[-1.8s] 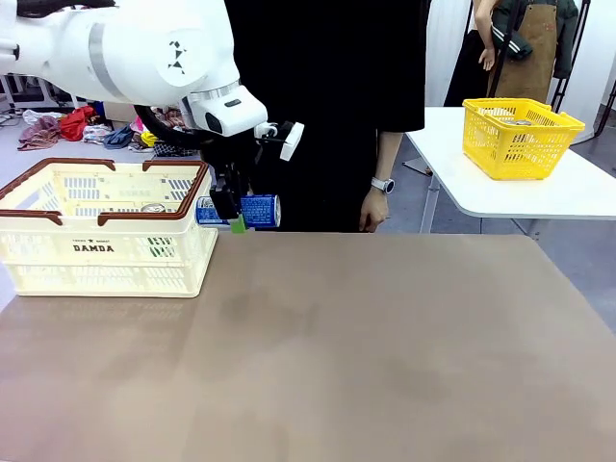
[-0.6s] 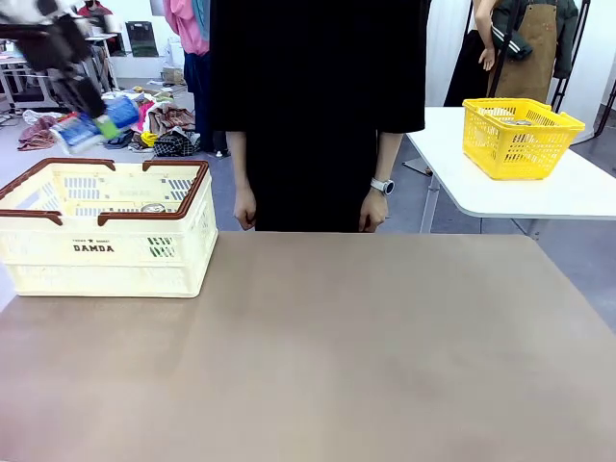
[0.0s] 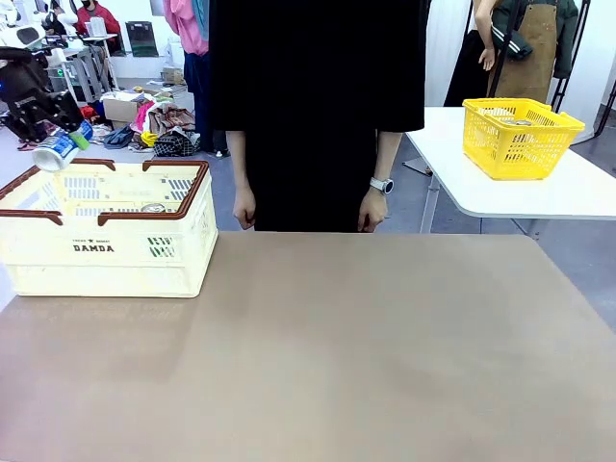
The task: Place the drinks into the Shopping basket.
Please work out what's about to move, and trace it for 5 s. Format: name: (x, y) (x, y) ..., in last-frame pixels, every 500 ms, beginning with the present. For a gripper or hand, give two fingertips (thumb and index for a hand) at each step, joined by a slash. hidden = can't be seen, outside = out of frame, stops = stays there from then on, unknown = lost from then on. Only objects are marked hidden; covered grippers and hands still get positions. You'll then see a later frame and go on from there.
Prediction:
blue drink can: (63, 145) (64, 148) (76, 175) (88, 201) (100, 228) (103, 238) (106, 258) stops
hand on the left: (250, 223)/(246, 229) (250, 223)/(246, 229) (250, 223)/(246, 229) (250, 223)/(246, 229) (250, 223)/(246, 229) (251, 224)/(247, 229) (251, 224)/(247, 229) (252, 224)/(248, 229) (252, 224)/(248, 229) (259, 226)/(254, 230) (275, 230)/(267, 233)
hand on the right: (360, 230)/(367, 231) (359, 230)/(366, 231) (359, 230)/(366, 231) (360, 230)/(366, 231) (360, 230)/(367, 231) (361, 230)/(367, 231) (361, 230)/(368, 231) (361, 230)/(368, 231) (362, 230)/(368, 231) (366, 224)/(372, 225) (376, 211)/(382, 212)
robot's left gripper: (84, 148)/(62, 154) (85, 151)/(63, 157) (105, 176)/(83, 180) (120, 214)/(97, 217) (122, 227)/(100, 229) (124, 233)/(101, 235) (131, 224)/(93, 227) (132, 221)/(94, 224) (112, 153)/(74, 163) (53, 109)/(51, 151) (6, 148)/(29, 199)

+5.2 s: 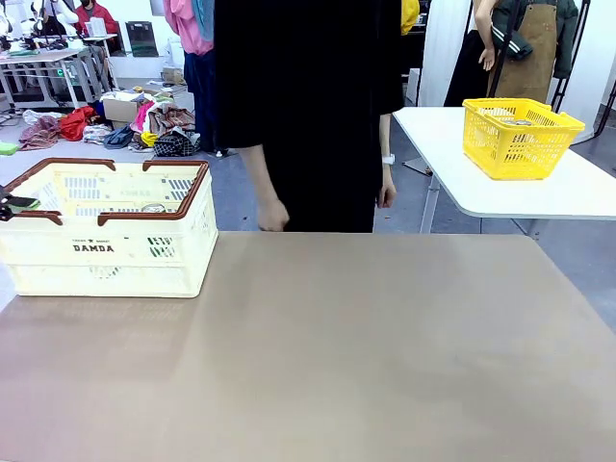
green and white soda can: hidden hidden hidden (506, 72) (492, 141) (468, 255) (445, 370) (440, 372) (440, 374) stops
hand on the left: (281, 232)/(272, 234) (324, 233)/(315, 235) (320, 231)/(311, 233) (308, 231)/(300, 232) (287, 223)/(279, 224) (262, 209)/(256, 211) (238, 195)/(233, 197) (237, 193)/(232, 194) (241, 200)/(236, 204) (250, 206)/(246, 211) (262, 206)/(259, 211)
hand on the right: (380, 205)/(386, 206) (428, 135)/(438, 135) (482, 128)/(493, 128) (507, 90)/(517, 81) (488, 137)/(507, 122) (452, 254)/(489, 239) (417, 371)/(472, 357) (418, 381)/(459, 357) (413, 308)/(438, 312) (384, 256)/(402, 259) (378, 229)/(386, 231)
robot's right gripper: outside outside outside outside outside outside outside outside outside (608, 233)/(609, 192) (469, 291)/(442, 283)

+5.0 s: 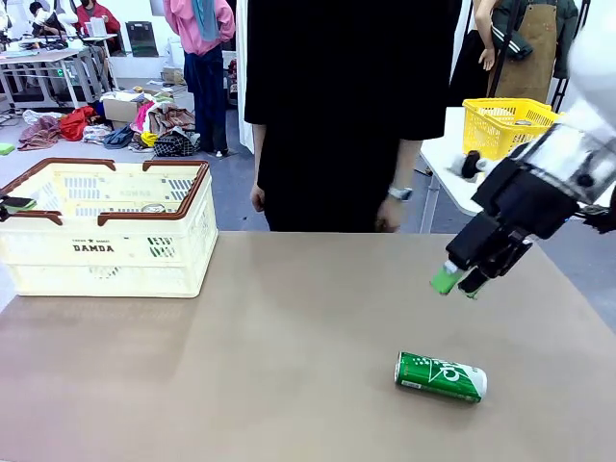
hand on the left: (262, 206)/(259, 211) (264, 207)/(261, 211) (257, 211)/(254, 217) (244, 220)/(240, 226) (244, 219)/(241, 225) (246, 221)/(242, 227) stops
hand on the right: (378, 229)/(386, 231) (376, 228)/(383, 230) (367, 225)/(373, 228) (354, 229)/(361, 231) (355, 218)/(361, 221) (360, 227)/(367, 229) stops
robot's right gripper: (469, 291)/(442, 283) (474, 294)/(448, 293) (495, 311)/(446, 311) (492, 320)/(437, 320) (490, 330)/(466, 356) (453, 287)/(471, 330) (451, 286)/(470, 330) (441, 318)/(443, 360) (432, 339)/(429, 378) (436, 347)/(433, 384) (441, 353)/(439, 384)

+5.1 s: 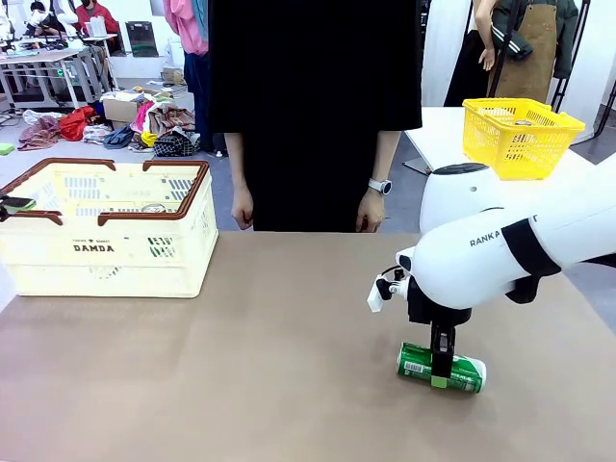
green and white soda can: (442, 368) (443, 368) (464, 330) (486, 267) (469, 270) (385, 288) (273, 311) (248, 325) (251, 329) (251, 335) (251, 339)
robot's right gripper: (442, 357)/(440, 384) (443, 362)/(441, 384) (455, 344)/(454, 368) (483, 255)/(481, 274) (481, 272)/(476, 284) (393, 287)/(379, 299) (276, 305)/(246, 309) (258, 324)/(228, 327) (262, 329)/(233, 333) (265, 337)/(236, 342) (270, 335)/(229, 342)

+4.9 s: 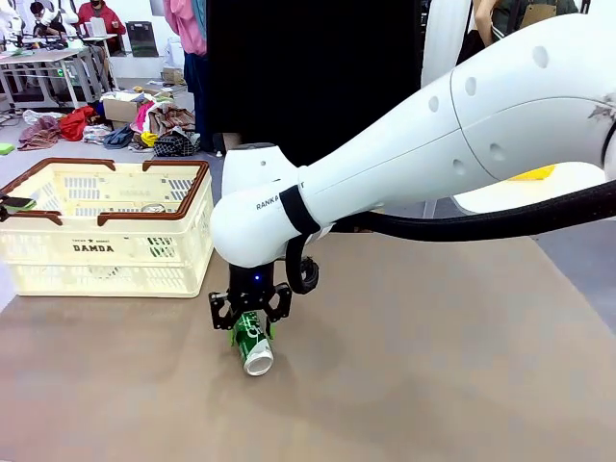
robot's left gripper: (9, 154)/(31, 204) (9, 154)/(31, 204) (9, 155)/(31, 204) (9, 154)/(31, 204) (9, 154)/(31, 204) (38, 127)/(51, 183) (221, 157)/(181, 194) (232, 185)/(187, 213) (251, 229)/(200, 247) (267, 309)/(214, 314) (271, 317)/(219, 320)
robot's right gripper: (268, 338)/(231, 344) (284, 295)/(235, 298) (434, 261)/(394, 244) (578, 309)/(590, 270) (570, 316)/(588, 279) (574, 313)/(591, 275) stops

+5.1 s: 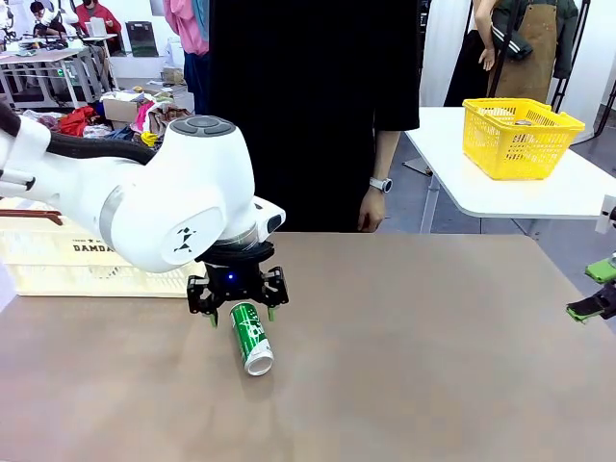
green and white soda can: (251, 339) (251, 339) (251, 339) (251, 339) (252, 339) (249, 336) (214, 319) (159, 296) (171, 296) (92, 134) (97, 148)
robot's left gripper: (271, 317)/(219, 321) (267, 305)/(219, 324) (269, 308)/(222, 326) (269, 337)/(223, 349) (273, 335)/(229, 346) (265, 338)/(238, 345) (250, 303)/(221, 308) (189, 301)/(157, 295) (201, 301)/(170, 296) (136, 147)/(107, 151) (126, 150)/(100, 156)

